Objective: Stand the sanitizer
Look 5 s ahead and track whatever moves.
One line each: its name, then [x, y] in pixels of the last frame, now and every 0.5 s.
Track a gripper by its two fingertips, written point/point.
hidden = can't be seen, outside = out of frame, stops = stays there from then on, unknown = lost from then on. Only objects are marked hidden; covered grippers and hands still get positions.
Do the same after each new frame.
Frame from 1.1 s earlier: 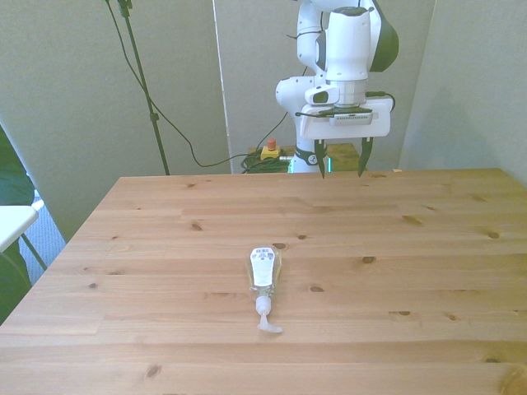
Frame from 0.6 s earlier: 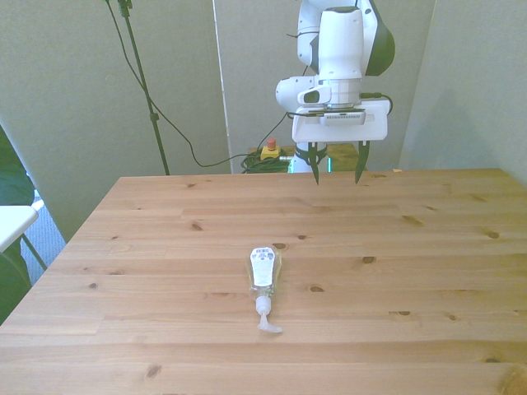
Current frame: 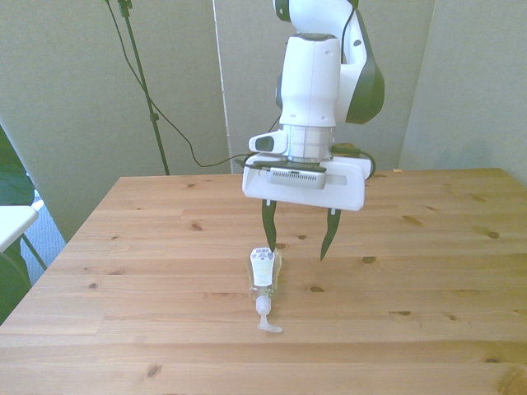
clear sanitizer pump bottle: [264, 281] [264, 281] [264, 281] [264, 281] [266, 283] [273, 288] [284, 288] [300, 268] [295, 252] [305, 255] [309, 259]
robot gripper: [273, 253]/[321, 261] [260, 290]/[309, 302] [250, 312]/[298, 327] [243, 315]/[287, 330] [245, 317]/[281, 330] [253, 318]/[277, 327] [263, 308]/[278, 314] [278, 261]/[294, 266] [275, 232]/[289, 236] [289, 229]/[303, 234] [295, 233]/[309, 238]

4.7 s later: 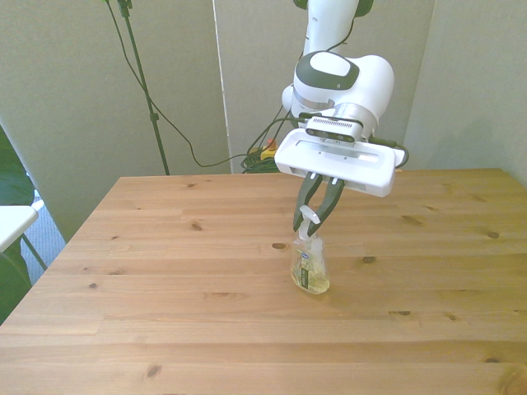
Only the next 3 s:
robot gripper: [295, 231]/[309, 236] [296, 235]/[310, 239] [293, 236]/[315, 243] [291, 238]/[321, 247] [294, 229]/[328, 237] [298, 219]/[335, 223] [301, 208]/[342, 209]

